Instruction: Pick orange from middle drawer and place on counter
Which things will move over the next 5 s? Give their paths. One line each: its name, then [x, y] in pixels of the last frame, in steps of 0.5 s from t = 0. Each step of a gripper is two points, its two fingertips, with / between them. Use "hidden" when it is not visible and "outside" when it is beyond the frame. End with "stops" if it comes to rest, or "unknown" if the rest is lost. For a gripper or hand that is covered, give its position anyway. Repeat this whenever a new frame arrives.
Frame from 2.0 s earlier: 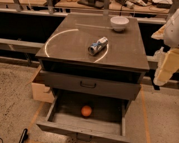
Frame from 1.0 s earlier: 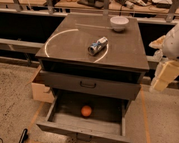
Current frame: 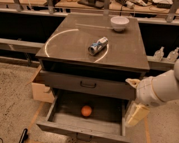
robot gripper: [126, 80]/[127, 126] [119, 86]/[118, 128] [111, 91]/[109, 131] [106, 95]/[101, 132] [103, 96]/[95, 128] [100, 98]/[92, 128] [96, 99]/[89, 127] [93, 99]/[85, 125] [91, 99]/[83, 124] [91, 99]/[82, 123] [89, 102]/[82, 120]

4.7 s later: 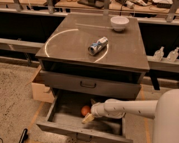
orange: [86, 111] [86, 111] [86, 111] [87, 111] [90, 111] [94, 111] [101, 106] [106, 105] [105, 104] [105, 97] [105, 82]
robot gripper: [91, 99]/[82, 123] [88, 103]/[82, 118] [87, 104]/[82, 116] [87, 105]/[83, 117] [91, 104]/[85, 117] [95, 103]/[89, 117] [102, 98]/[96, 113] [105, 95]/[101, 113] [104, 94]/[101, 112] [104, 88]/[100, 106] [104, 72]/[100, 92]

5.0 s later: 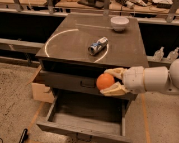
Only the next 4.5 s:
orange: [105, 82] [106, 66] [107, 52] [108, 49] [109, 48] [110, 48] [111, 47] [111, 48] [117, 49] [124, 50]
robot gripper: [104, 72]/[100, 92] [105, 55]/[101, 75] [106, 41]/[101, 61] [108, 40]/[102, 58] [110, 39]/[103, 56] [112, 39]/[104, 54] [113, 39]/[104, 53] [122, 35]/[102, 60] [135, 31]/[108, 62] [149, 28]/[117, 62]

